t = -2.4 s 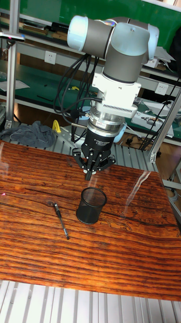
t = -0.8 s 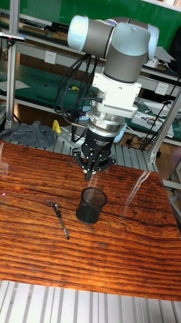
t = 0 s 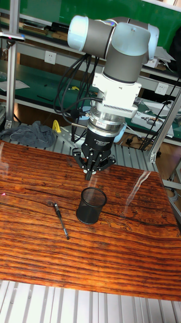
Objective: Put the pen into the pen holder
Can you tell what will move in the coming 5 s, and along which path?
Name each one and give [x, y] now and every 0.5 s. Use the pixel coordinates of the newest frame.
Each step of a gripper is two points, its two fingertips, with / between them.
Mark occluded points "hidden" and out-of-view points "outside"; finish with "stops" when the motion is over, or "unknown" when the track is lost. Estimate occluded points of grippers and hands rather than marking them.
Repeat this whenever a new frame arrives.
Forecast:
black two-finger gripper: [86, 180]/[89, 180] [83, 180]/[86, 181] [81, 181]/[83, 181] [77, 186]/[80, 185] [74, 193]/[76, 192] [70, 196]/[72, 195] [70, 198]/[73, 197] [68, 199]/[71, 198] [65, 200]/[68, 199] [62, 200]/[65, 199] [63, 204]/[65, 203]

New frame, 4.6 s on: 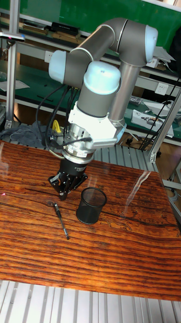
black two-finger gripper: [61, 200]/[64, 200] [63, 205]/[66, 204] [65, 209]/[67, 209] [62, 215]/[68, 213] [60, 220]/[69, 218] [59, 224]/[68, 222] [59, 227]/[67, 225] [59, 229]/[67, 227] [59, 230]/[66, 228] [61, 229]/[66, 228] [63, 229]/[67, 228]

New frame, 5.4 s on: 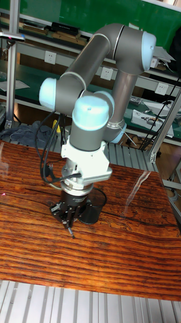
black and clear pen: [66, 219] [74, 214] [83, 208] [91, 202] [95, 204] [99, 206] [103, 207] [102, 207] [101, 206] [99, 205] [97, 204]
black two-finger gripper: [66, 228]/[70, 227] [76, 222]/[79, 221] [85, 216]/[88, 215] [94, 210]/[97, 209] [98, 212]/[102, 211] [102, 214]/[106, 213] [106, 216]/[110, 215] [106, 215]/[110, 214] [105, 215]/[109, 214] [103, 213]/[107, 212] [101, 212]/[105, 211]

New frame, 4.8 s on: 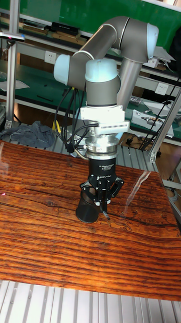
black and clear pen: [98, 204] [97, 204] [96, 203] [95, 204] [89, 215] [82, 226] [80, 230] stops
black two-finger gripper: [101, 212]/[105, 211] [101, 212]/[105, 211] [100, 211]/[104, 210] [100, 210]/[104, 209] [99, 211]/[105, 209] [99, 211]/[106, 209] [96, 212]/[105, 210] [90, 213]/[99, 211] [86, 215]/[94, 213] [85, 219]/[93, 217] [85, 223]/[92, 220]

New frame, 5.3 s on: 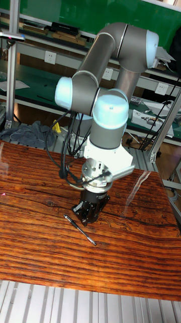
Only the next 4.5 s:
black and clear pen: [80, 230] [80, 230] [80, 230] [80, 230] [81, 230] [81, 230] [82, 229] [80, 225] [79, 221] [77, 217]
black two-finger gripper: [85, 226]/[92, 223] [83, 232]/[90, 228] [83, 235]/[90, 232] [83, 239]/[89, 235] [84, 240]/[90, 236] [86, 240]/[90, 237] [87, 240]/[90, 237] [86, 236]/[89, 233] [84, 232]/[87, 229] [83, 227]/[86, 225]

